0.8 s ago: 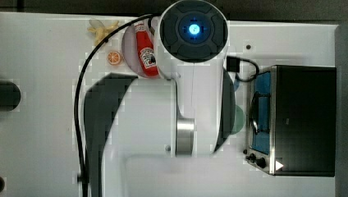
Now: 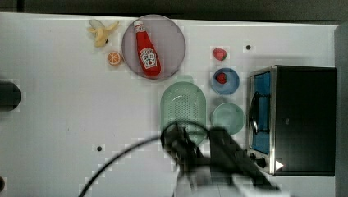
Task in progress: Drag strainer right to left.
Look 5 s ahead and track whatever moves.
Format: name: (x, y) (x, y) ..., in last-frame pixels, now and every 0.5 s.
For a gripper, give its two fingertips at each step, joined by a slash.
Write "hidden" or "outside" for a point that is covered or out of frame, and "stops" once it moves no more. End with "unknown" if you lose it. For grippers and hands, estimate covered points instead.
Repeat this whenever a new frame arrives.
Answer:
green oval strainer: (183, 113) (183, 113) (183, 113) (183, 113) (181, 116) (175, 116) (160, 115) (139, 116) (127, 114) (111, 111) (91, 112)
gripper: (211, 172)/(183, 138) (198, 134)/(182, 109) (189, 130)/(182, 106) (182, 112)/(179, 89) (173, 135)/(170, 114) (166, 131)/(164, 110) (149, 127)/(148, 105) (128, 130)/(127, 108) (112, 129)/(111, 107) (95, 121)/(95, 99) (84, 127)/(84, 106)

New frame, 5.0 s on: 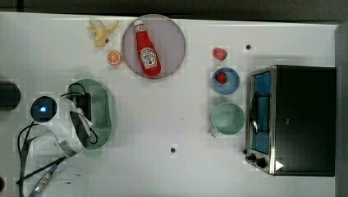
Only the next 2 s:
green oval strainer: (90, 113) (85, 114) (80, 113) stops
gripper: (83, 127)/(83, 106) (75, 125)/(74, 103) (67, 126)/(67, 104) (74, 133)/(73, 111) (80, 122)/(70, 97)

